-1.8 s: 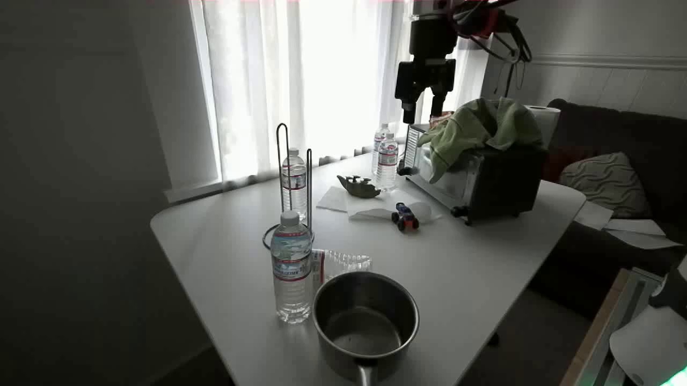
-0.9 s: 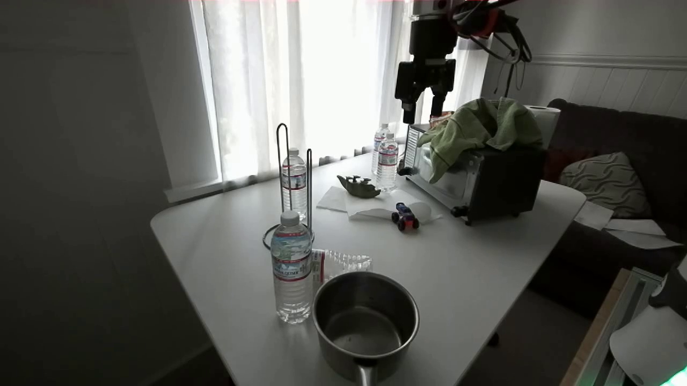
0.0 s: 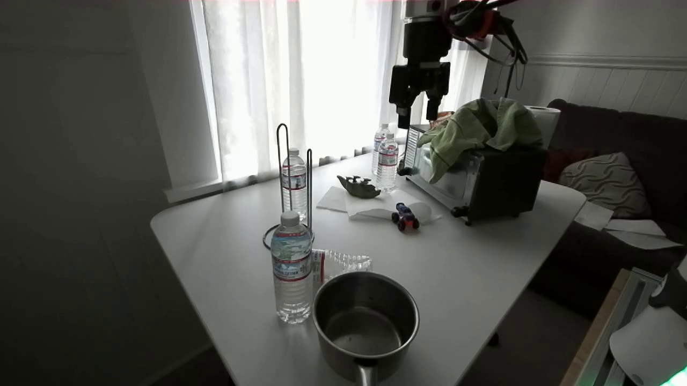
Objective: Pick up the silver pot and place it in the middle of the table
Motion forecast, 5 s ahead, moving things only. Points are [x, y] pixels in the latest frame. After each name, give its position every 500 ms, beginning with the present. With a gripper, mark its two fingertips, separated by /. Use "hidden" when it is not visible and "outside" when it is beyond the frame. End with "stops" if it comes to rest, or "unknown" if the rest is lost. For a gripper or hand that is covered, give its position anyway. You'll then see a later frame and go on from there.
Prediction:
gripper: [431, 119]/[405, 128] [415, 143]/[385, 158] [402, 164]/[379, 191] [393, 162]/[376, 190] [365, 199]/[354, 229] [356, 226]/[348, 258] [350, 239]/[347, 272] [345, 254]/[346, 287] [342, 269]/[345, 296] [343, 285]/[345, 295] [344, 291]/[344, 294]

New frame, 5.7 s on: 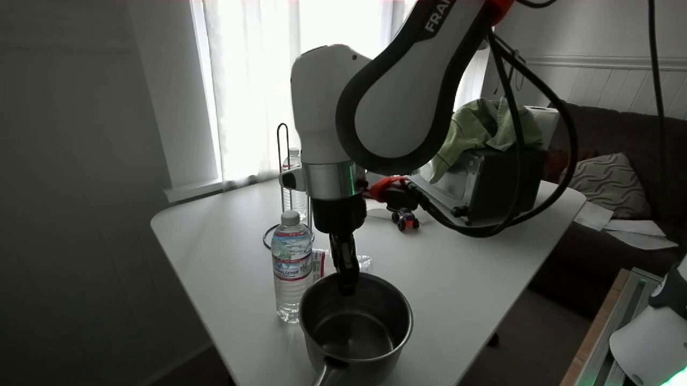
silver pot: [355, 331] [378, 331] [414, 323] [413, 279] [408, 271] [404, 262] [395, 242] [383, 192] [385, 163] [385, 176] [386, 188]
gripper: [347, 290]/[347, 292] [364, 290]/[364, 292] [411, 282]/[411, 283] [435, 250]/[435, 251] [433, 242]/[432, 243] [433, 242]/[433, 243] [431, 234]/[430, 235] [427, 198]/[425, 197] [434, 171]/[431, 170] [437, 168]/[434, 167] [431, 195]/[428, 194]

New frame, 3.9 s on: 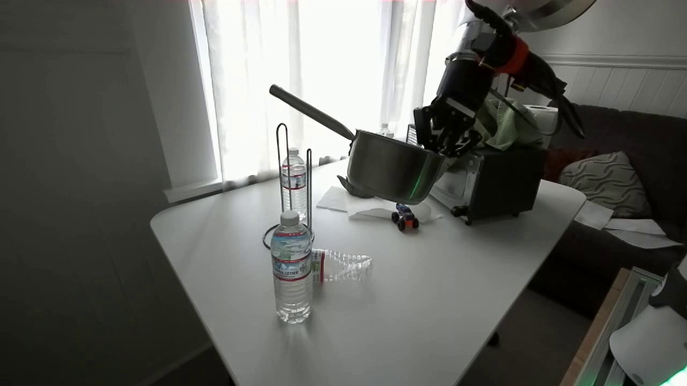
silver pot: [384, 160] [385, 172] [386, 185] [386, 195] [386, 201] [379, 204] [365, 207] [356, 214] stops
gripper: [432, 176]/[429, 175] [438, 167]/[435, 165] [433, 186]/[430, 185] [426, 209]/[423, 208] [427, 214]/[424, 213] [418, 217]/[415, 216] [398, 219]/[395, 218] [388, 226]/[385, 225] [384, 227]/[379, 226] [389, 214]/[365, 206] [409, 194]/[372, 186]

